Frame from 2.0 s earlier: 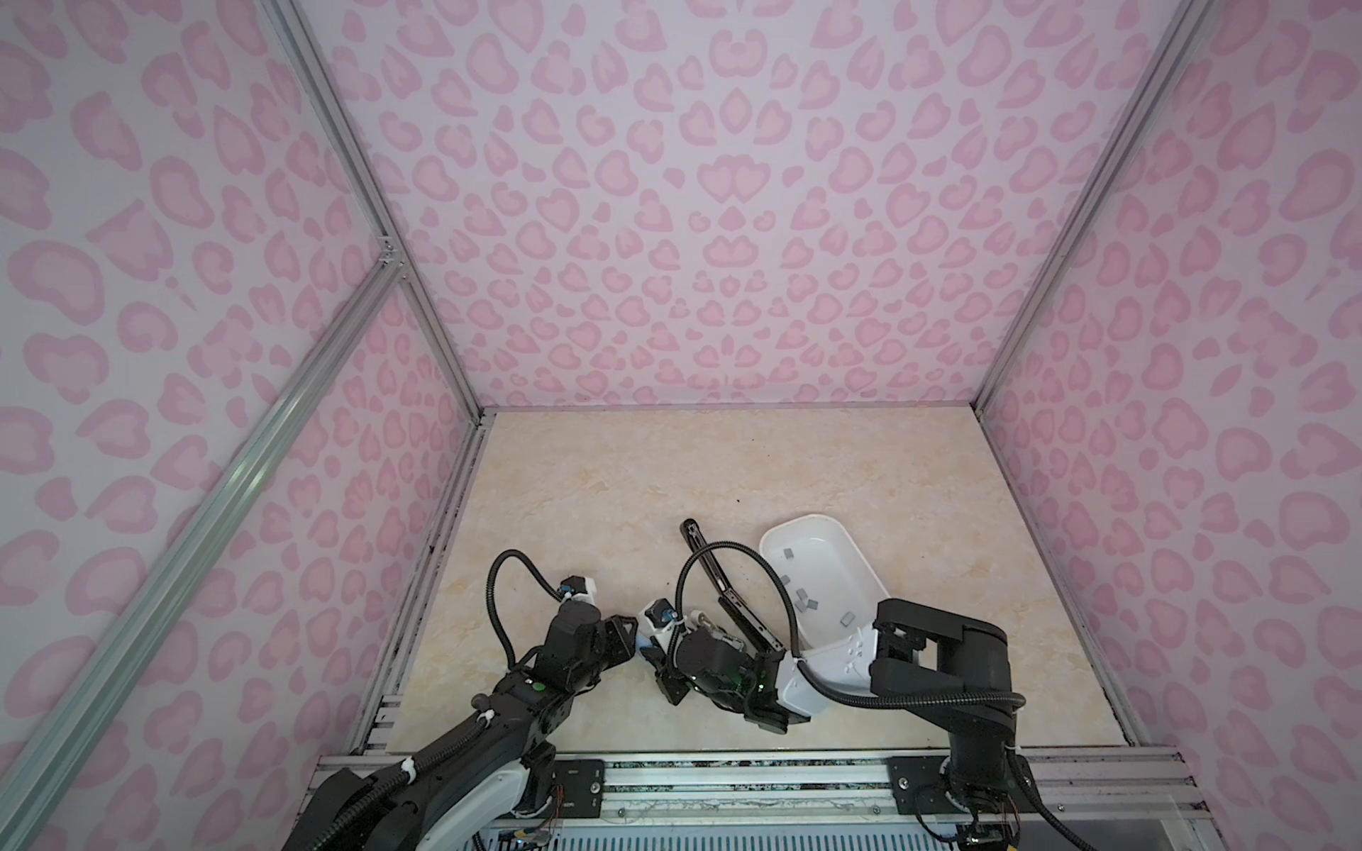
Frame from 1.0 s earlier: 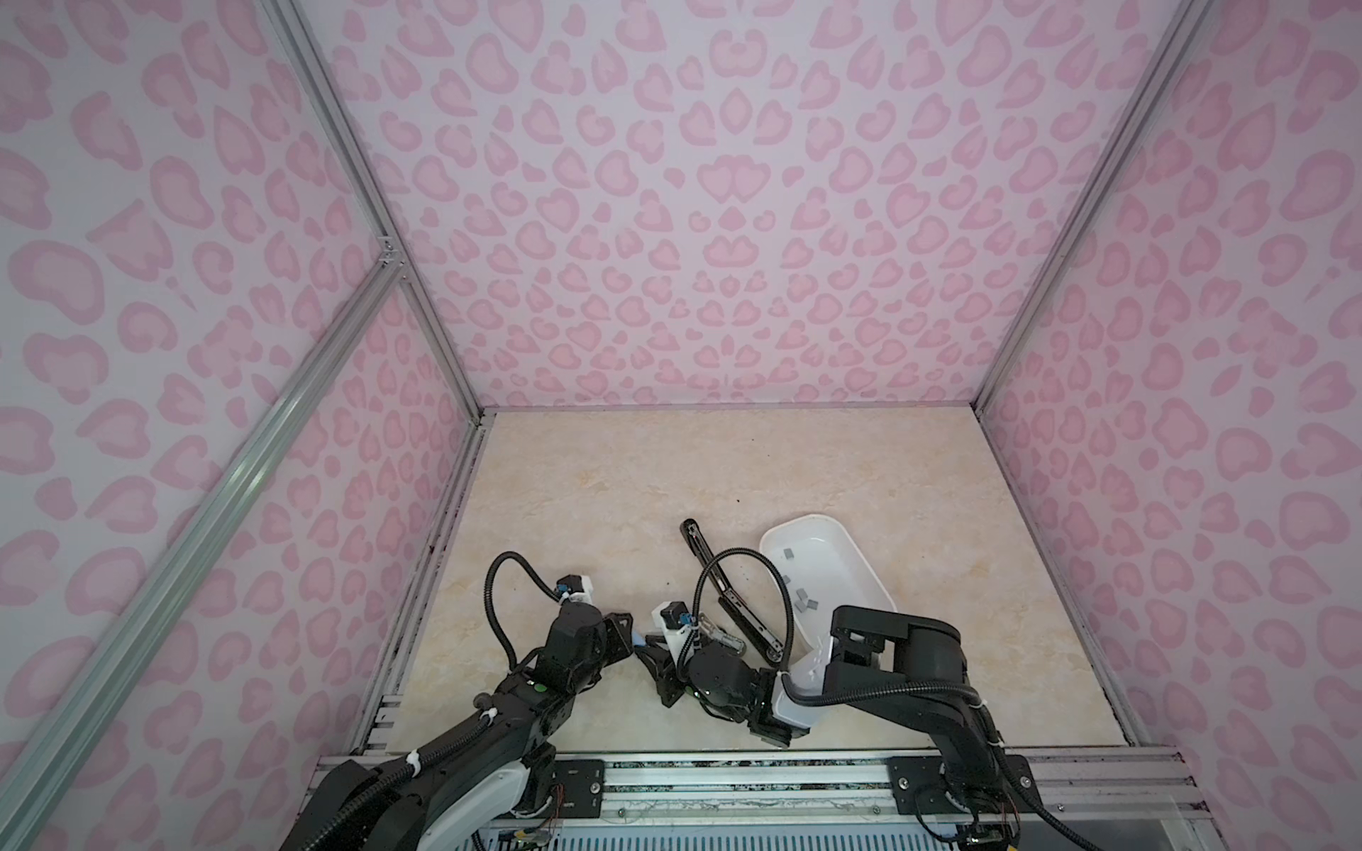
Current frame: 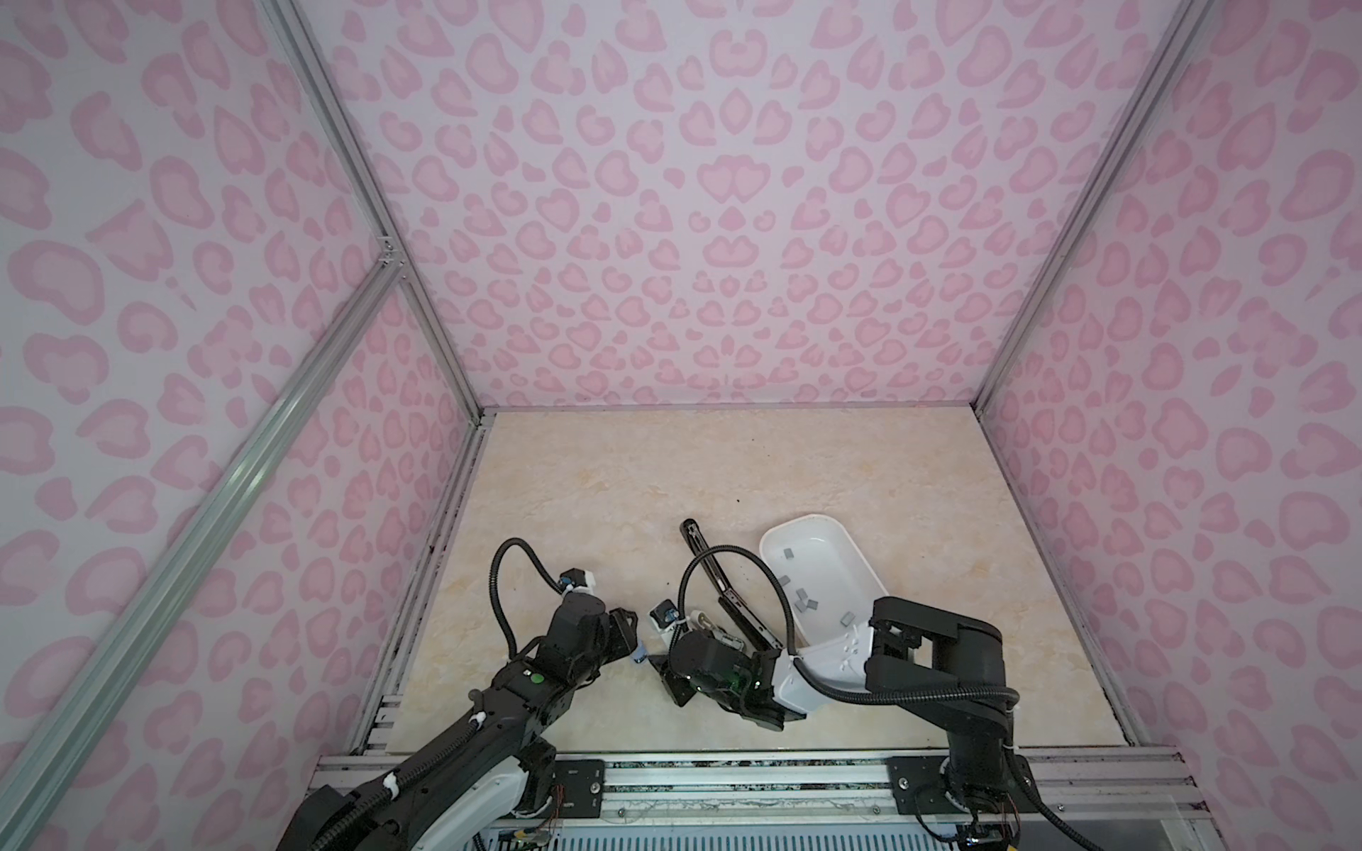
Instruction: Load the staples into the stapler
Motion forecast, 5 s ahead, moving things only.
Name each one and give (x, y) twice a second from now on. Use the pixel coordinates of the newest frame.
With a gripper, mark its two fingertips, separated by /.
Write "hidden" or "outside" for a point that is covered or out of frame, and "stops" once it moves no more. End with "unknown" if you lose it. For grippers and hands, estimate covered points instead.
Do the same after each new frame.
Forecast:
small blue stapler: (634, 647) (632, 645) (608, 590) (584, 536) (579, 525) stops
small beige stapler: (719, 634) (719, 634) hidden hidden hidden (719, 634) (719, 634) (719, 636) (721, 631) (686, 626) (653, 627)
robot's left gripper: (612, 625)/(636, 616) (585, 589)/(616, 579) (560, 616)/(595, 605) (559, 615)/(593, 605) (568, 613)/(603, 604) (647, 623)/(679, 625) (646, 622)/(681, 622) (642, 621)/(679, 621) (641, 622)/(678, 621) (607, 617)/(649, 609) (572, 618)/(614, 598)
robot's right gripper: (650, 659)/(667, 644) (642, 679)/(662, 658) (631, 637)/(641, 630) (625, 606)/(637, 599) (640, 617)/(659, 601) (730, 662)/(752, 637) (718, 666)/(737, 644) (717, 655)/(738, 634) (723, 667)/(737, 652) (689, 656)/(700, 645) (650, 656)/(663, 641)

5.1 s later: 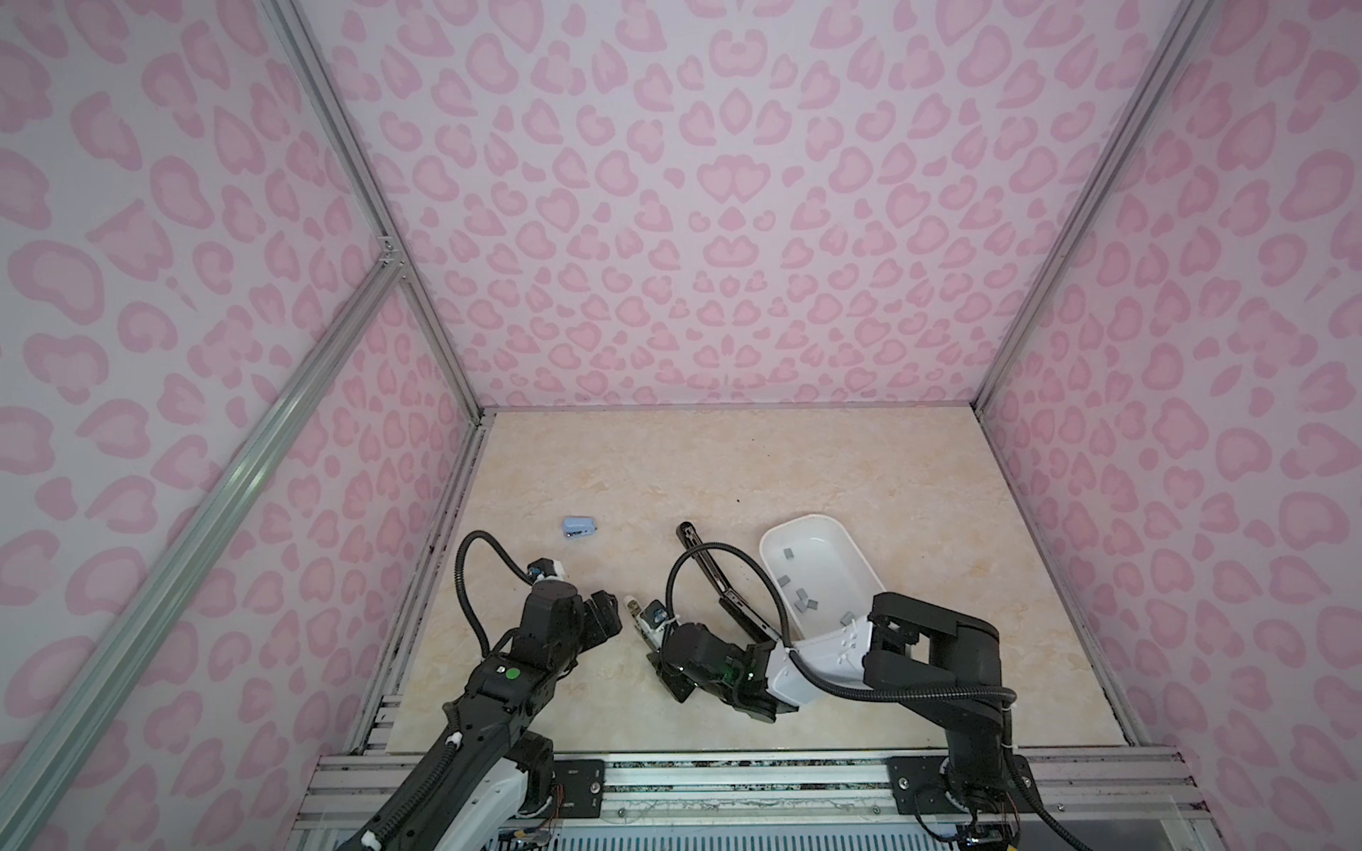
robot's left gripper: (573, 619)/(615, 600) (572, 609)/(614, 590) (566, 611)/(607, 589) (570, 608)/(611, 586) (569, 612)/(609, 589) (575, 615)/(613, 592) (597, 611)/(633, 592) (609, 626)/(645, 610) stops
robot's right gripper: (649, 660)/(664, 642) (654, 664)/(668, 647) (646, 654)/(660, 639) (654, 651)/(666, 638) (654, 650)/(666, 638) (655, 648)/(665, 639) (654, 647)/(664, 637) (653, 646)/(663, 636) (664, 658)/(684, 638) (657, 633)/(666, 623) (651, 634)/(660, 625)

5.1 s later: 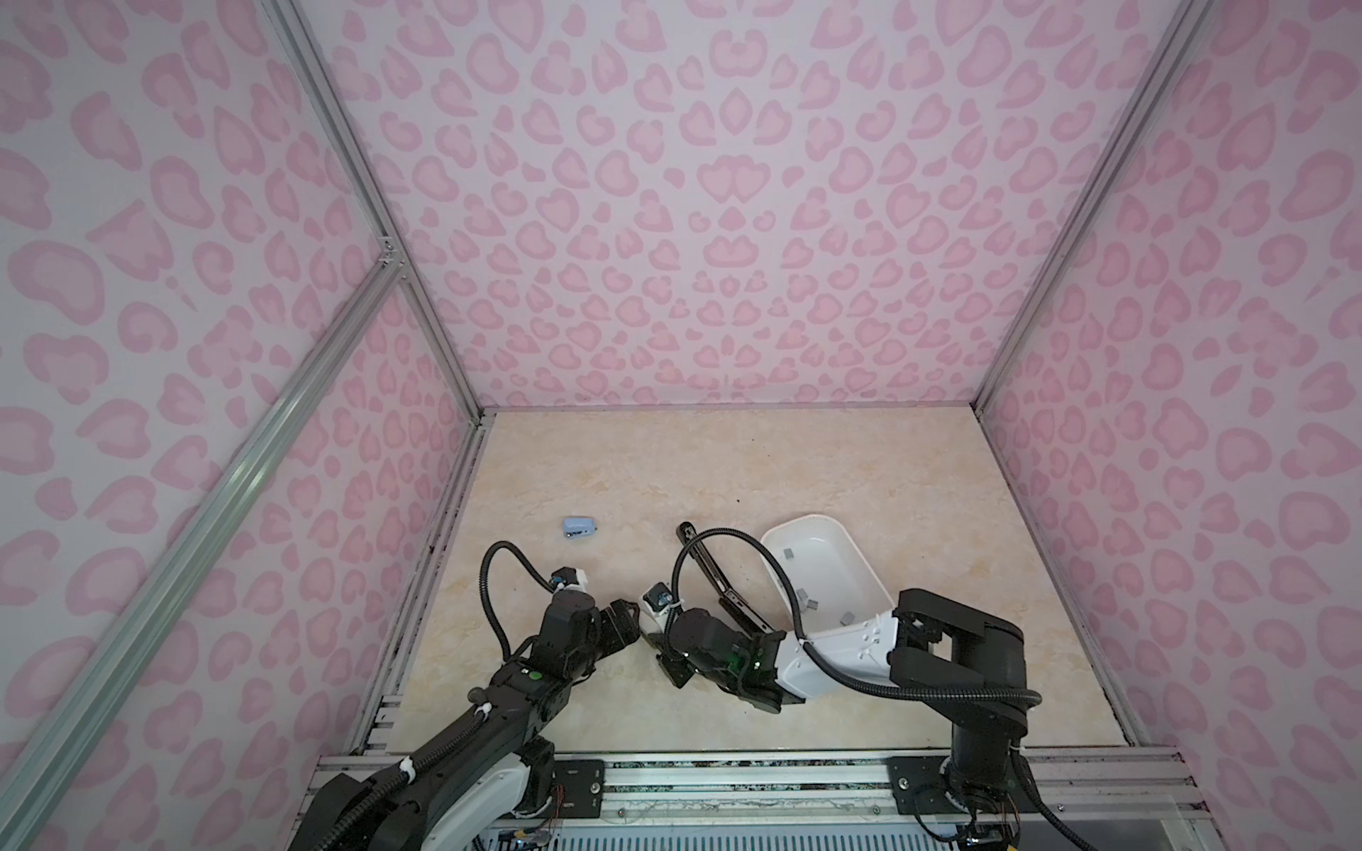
small beige stapler: (653, 630) (653, 630) (653, 630) (652, 628) (644, 628) (638, 588) (633, 567) stops
robot's left gripper: (601, 625)/(637, 608) (601, 625)/(637, 608) (600, 625)/(637, 608) (598, 624)/(635, 607) (562, 604)/(605, 583) (526, 617)/(575, 593) (527, 622)/(577, 597) stops
robot's right gripper: (651, 636)/(660, 626) (651, 639)/(660, 631) (649, 639)/(659, 630) (647, 635)/(664, 620) (644, 643)/(657, 631) (637, 600)/(647, 594) (621, 568)/(643, 560) (655, 597)/(684, 581) (726, 634)/(753, 615) (751, 639)/(776, 622) (750, 650)/(761, 642)

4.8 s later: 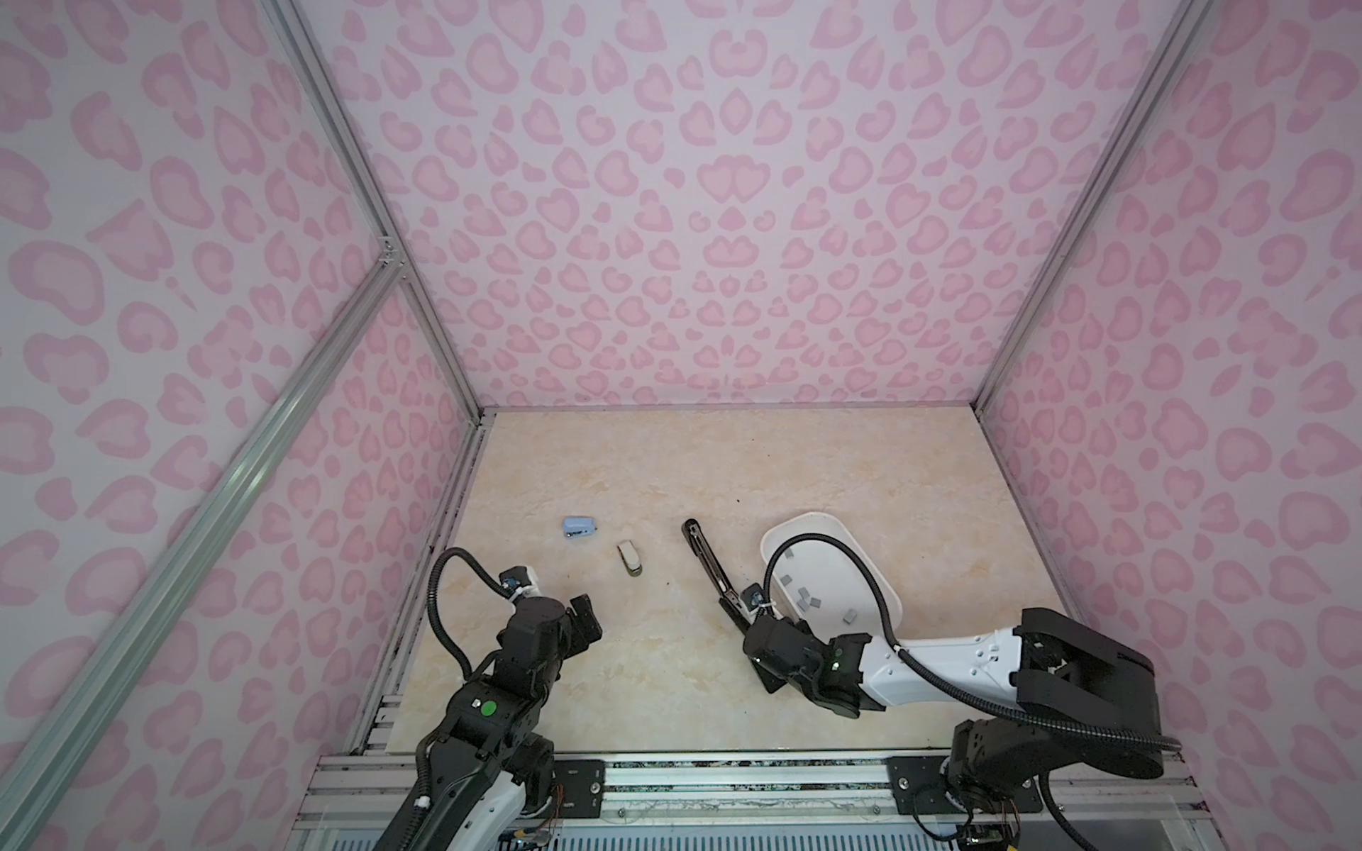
long black stapler: (732, 598) (706, 608) (690, 623) (691, 626) (693, 631) (694, 634) (694, 634) (692, 630) (698, 635) (707, 646) (715, 655)
robot's left gripper: (537, 619)/(587, 598) (537, 618)/(587, 597) (538, 618)/(588, 597) (539, 618)/(589, 597) (541, 618)/(592, 597) (589, 601)/(631, 579) (609, 574)/(649, 551) (628, 553)/(660, 531) (658, 548)/(683, 536) (665, 577)/(692, 569) (678, 588)/(709, 584)
robot's right gripper: (755, 645)/(769, 634) (729, 659)/(738, 651) (708, 679)/(725, 662) (720, 708)/(746, 679) (726, 689)/(748, 670) (727, 687)/(746, 669) (724, 681)/(741, 665) stops

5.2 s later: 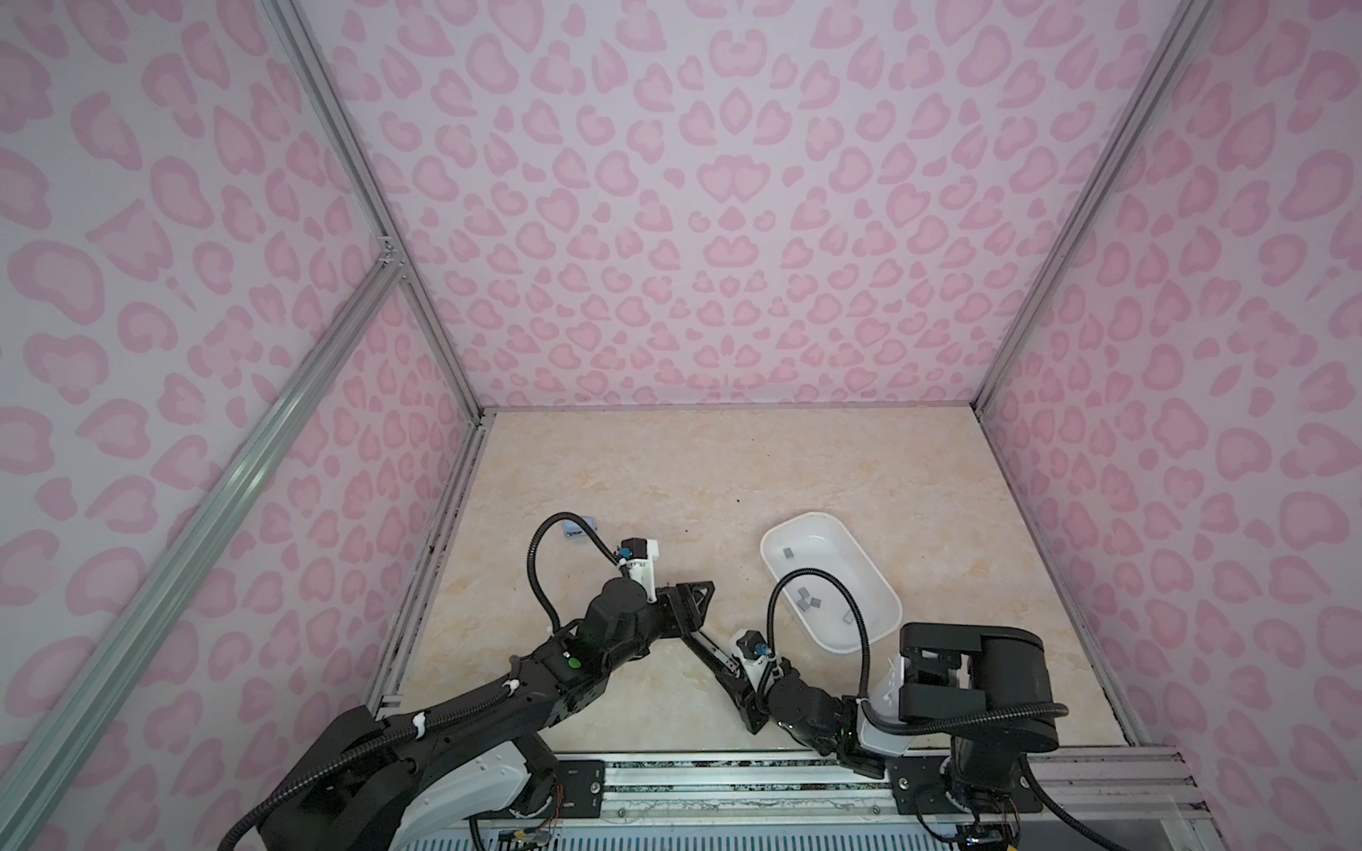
robot's left gripper: (681, 593)/(714, 589) (686, 601)/(724, 597) (690, 606)/(732, 601) (687, 620)/(733, 607) (655, 615)/(701, 600) (664, 624)/(713, 612) (666, 629)/(715, 617) (664, 623)/(712, 609) (652, 625)/(699, 609) (649, 623)/(696, 607) (625, 614)/(669, 595)
robot's right gripper: (719, 676)/(733, 663) (721, 676)/(735, 663) (721, 675)/(735, 662) (720, 675)/(735, 662) (719, 685)/(742, 660) (724, 659)/(741, 643) (728, 674)/(741, 660) (722, 663)/(741, 644) (717, 648)/(728, 638) (713, 651)/(726, 639) (710, 659)/(730, 640)

